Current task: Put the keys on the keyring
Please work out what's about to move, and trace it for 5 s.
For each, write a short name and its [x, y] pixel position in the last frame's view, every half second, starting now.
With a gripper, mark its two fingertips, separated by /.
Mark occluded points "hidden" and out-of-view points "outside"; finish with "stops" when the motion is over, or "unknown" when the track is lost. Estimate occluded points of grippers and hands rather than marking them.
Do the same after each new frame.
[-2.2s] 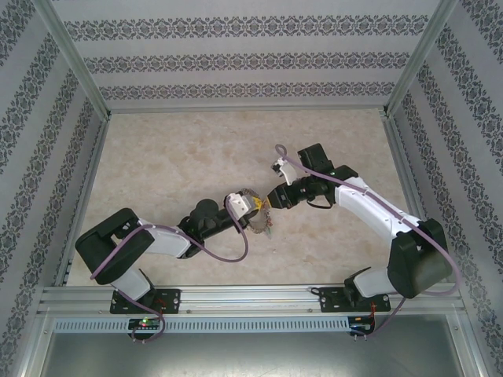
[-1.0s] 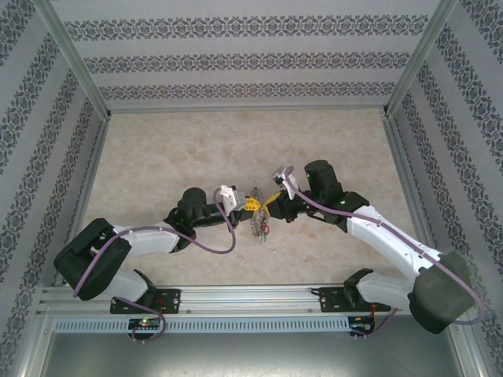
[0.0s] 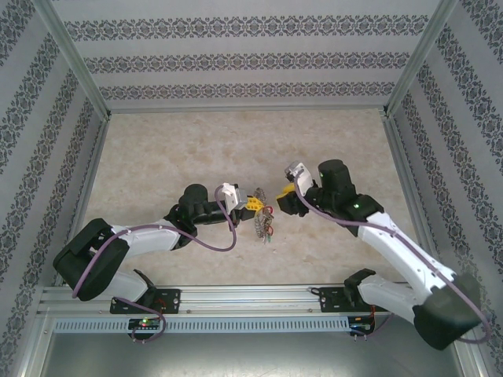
robot's right gripper: [276, 199]/[283, 192] [263, 206]/[269, 199] [265, 204]/[265, 204] [265, 202]/[265, 202] [268, 202]/[268, 202] [267, 202]/[268, 202] [268, 202]/[268, 202] [268, 202]/[268, 202] [267, 203]/[267, 203] [266, 203]/[266, 203] [270, 200]/[271, 200]

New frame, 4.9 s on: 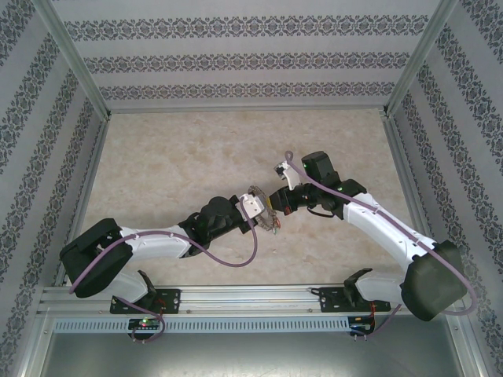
large metal keyring with keys: [262, 209] [263, 209] [263, 209] [263, 209] [263, 209] [263, 209] [263, 209] [267, 211] [273, 214] [276, 225] [276, 229]
key with red tag: [273, 212] [274, 210] [273, 211] [273, 210] [273, 210] [272, 211] [273, 211] [277, 212] [282, 213] [269, 203] [272, 203]
robot's left gripper: [264, 202]/[264, 202] [265, 202]/[265, 202] [263, 199]/[266, 204] [264, 201]/[264, 201] [264, 202]/[265, 202] [265, 203]/[265, 203] [265, 203]/[265, 203] [264, 202]/[265, 205] [253, 198]/[260, 209] [250, 203]/[259, 214] [237, 205]/[255, 213]
robot's right gripper: [268, 202]/[268, 201] [272, 199]/[272, 199] [269, 202]/[269, 202] [268, 200]/[268, 200] [270, 198]/[271, 198] [266, 202]/[266, 202] [271, 199]/[271, 199] [267, 202]/[267, 202] [288, 206]/[288, 206] [297, 229]/[298, 229] [304, 220]/[317, 225]

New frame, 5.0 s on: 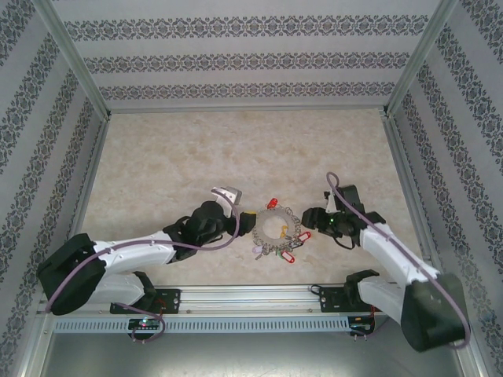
large metal keyring with keys: [276, 229] [276, 229] [276, 229] [275, 228] [267, 219] [261, 196] [260, 180] [260, 172] [261, 156] [259, 146] [257, 142]
key with yellow tag: [284, 232] [284, 232] [284, 232] [283, 232] hidden [223, 214] stops
key with red tag: [272, 203] [272, 203] [272, 203] [273, 203] [264, 201] [268, 185] [274, 174] [273, 172] [271, 156] [269, 145] [274, 142]
robot's left gripper: [237, 205]/[254, 213] [243, 224]/[260, 224] [253, 223]/[266, 221] [256, 219]/[265, 218] [256, 208]/[257, 208] [251, 171]/[252, 172] [254, 161]/[254, 162] [252, 151]/[253, 152] [233, 146]/[247, 152] [238, 141]/[247, 142] [243, 133]/[243, 133]
robot's right gripper: [304, 220]/[317, 225] [293, 215]/[304, 219] [291, 215]/[299, 218] [285, 217]/[291, 220] [285, 212]/[293, 215] [293, 187]/[304, 178] [279, 173]/[285, 166] [272, 165]/[273, 164] [272, 150]/[272, 150] [272, 138]/[272, 138] [271, 135]/[272, 134]

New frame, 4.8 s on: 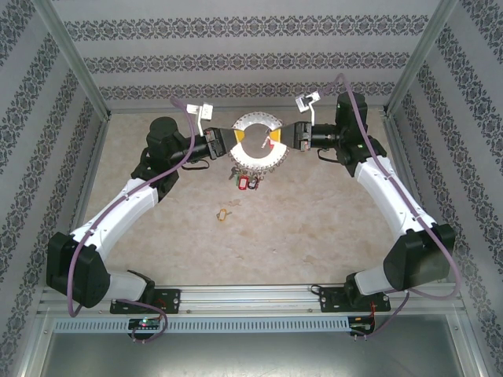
large metal keyring with keys: [258, 143] [256, 140] [256, 154] [252, 147] [251, 144] stops
key with red tag: [268, 142] [283, 141] [287, 152] hidden hidden [268, 140] hidden [277, 130] hidden hidden hidden
robot's left gripper: [242, 134]/[244, 134] [238, 131]/[239, 132] [239, 142]/[240, 144] [235, 137]/[236, 139] stops
robot's right gripper: [270, 136]/[271, 136] [282, 135]/[288, 131] [281, 176]/[285, 170] [267, 179]/[268, 177] [256, 176]/[257, 175] [254, 173]/[256, 169] [255, 170]/[257, 166] [255, 168]/[258, 164] [254, 170]/[257, 164] [255, 167]/[258, 162] [256, 165]/[257, 163]

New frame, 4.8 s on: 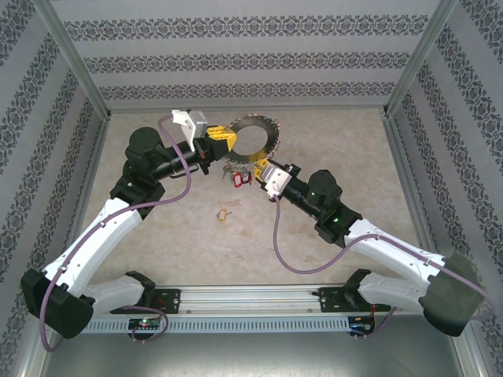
large metal keyring with keys: [251, 141] [251, 141] [251, 141] [250, 140] [249, 139] [249, 139] [248, 139] [246, 138] [247, 150] [258, 178] [264, 196]
key with red tag: hidden hidden hidden [266, 137] hidden [263, 135] [263, 134] [257, 129] [253, 143] hidden hidden
robot's left gripper: [234, 134]/[235, 135] [234, 134]/[235, 135] [234, 133]/[235, 135] [233, 133]/[235, 134] [232, 133]/[233, 134] [231, 132]/[233, 134] [231, 132]/[232, 133] [227, 131]/[228, 131] [225, 143]/[228, 140] [229, 164]/[236, 153] [220, 174]/[230, 165]
robot's right gripper: [255, 166]/[258, 162] [256, 165]/[257, 163] [255, 165]/[257, 162] [255, 162]/[256, 162] [255, 163]/[256, 162] [255, 163]/[256, 162] [255, 163]/[256, 162] [261, 162]/[262, 161] [264, 166]/[265, 166] [276, 174]/[276, 174] [281, 189]/[281, 189]

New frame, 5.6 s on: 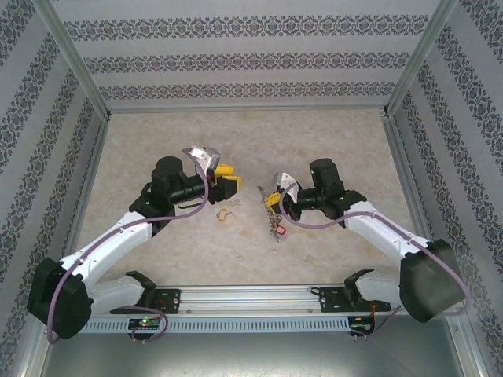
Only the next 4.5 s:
large metal keyring with keys: [270, 213] [263, 203] [256, 194] [250, 192] [243, 202] [253, 210] [259, 213] [255, 208] [255, 216] [260, 218]
key with red tag: hidden hidden hidden [251, 182] hidden [253, 212] [253, 209] [252, 204] [243, 212] hidden
robot's left gripper: [234, 170]/[242, 179] [249, 195]/[251, 207] [245, 198]/[248, 206] [239, 192]/[242, 200] [241, 195]/[244, 202] [241, 193]/[245, 201] [243, 194]/[246, 204] [246, 190]/[249, 202] [242, 172]/[251, 188] [253, 184]/[259, 201]
robot's right gripper: [266, 204]/[266, 204] [260, 198]/[260, 197] [255, 179]/[255, 178] [257, 175]/[258, 175] [258, 187]/[259, 188] [260, 192]/[260, 192] [265, 188]/[266, 187] [262, 193]/[262, 193] [260, 205]/[260, 204] [261, 211]/[261, 211]

